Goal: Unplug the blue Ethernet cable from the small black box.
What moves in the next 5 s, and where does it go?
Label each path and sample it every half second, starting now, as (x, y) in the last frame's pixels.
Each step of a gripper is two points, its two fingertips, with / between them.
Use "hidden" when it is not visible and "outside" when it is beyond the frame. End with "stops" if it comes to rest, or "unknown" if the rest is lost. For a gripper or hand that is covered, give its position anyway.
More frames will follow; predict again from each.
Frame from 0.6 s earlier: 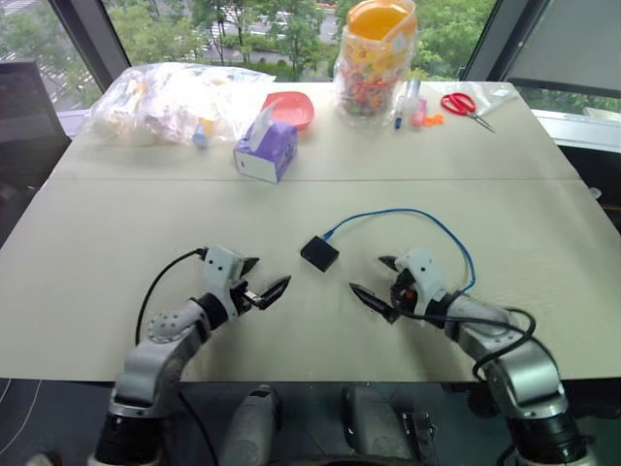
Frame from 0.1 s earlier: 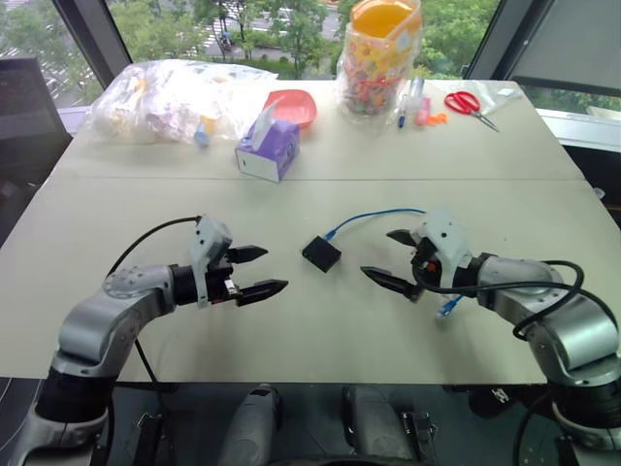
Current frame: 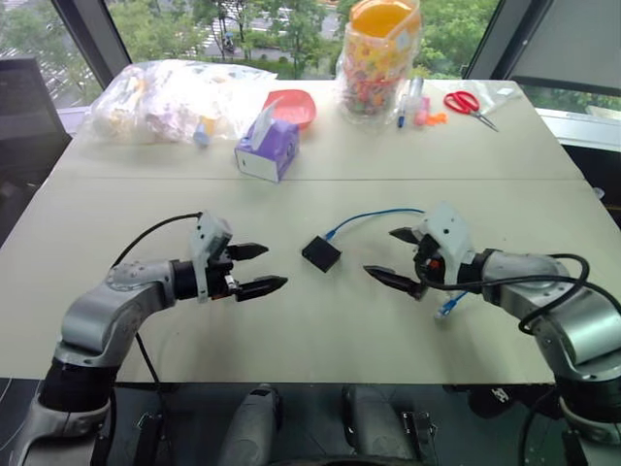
small black box: (320, 253) (317, 254) (312, 256) (299, 249) (291, 207) (290, 197) (290, 213) (287, 232) (281, 233) stops
blue Ethernet cable: (431, 221) (429, 222) (424, 222) (412, 220) (411, 218) (410, 216) (412, 219) (413, 223) (413, 228) stops
left gripper: (269, 249)/(288, 279) (265, 250)/(285, 280) (260, 250)/(281, 280) (252, 242)/(275, 270) (263, 211)/(282, 235) (289, 195)/(298, 209) (293, 207)/(296, 218) (290, 226)/(290, 238) (284, 227)/(284, 238) stops
right gripper: (389, 232)/(363, 267) (356, 227)/(345, 258) (324, 225)/(327, 250) (305, 228)/(312, 239) (309, 195)/(310, 200) (311, 180)/(312, 188) (311, 178)/(308, 201) (309, 171)/(300, 220) (305, 200)/(300, 228) (304, 217)/(302, 231) (303, 220)/(301, 230)

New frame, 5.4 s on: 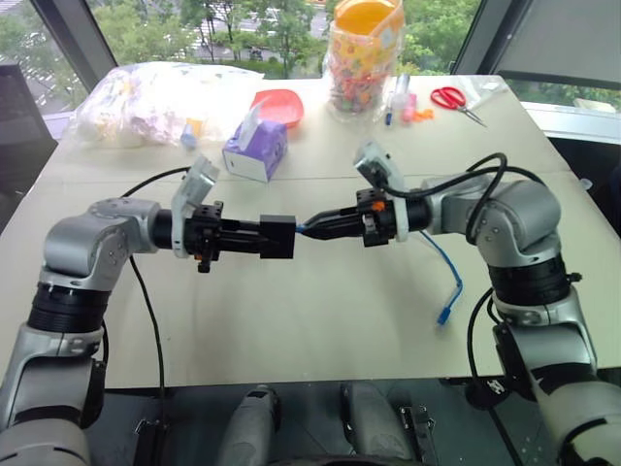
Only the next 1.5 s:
small black box: (278, 237) (287, 229) (296, 222) (304, 220)
blue Ethernet cable: (415, 234) (437, 240) (460, 246) (477, 251)
left gripper: (280, 231)/(280, 243) (290, 224)/(292, 235) (299, 218)/(303, 228) (307, 217)/(312, 227)
right gripper: (302, 226)/(301, 232) (337, 215)/(326, 225) (372, 204)/(351, 218) (399, 201)/(369, 220)

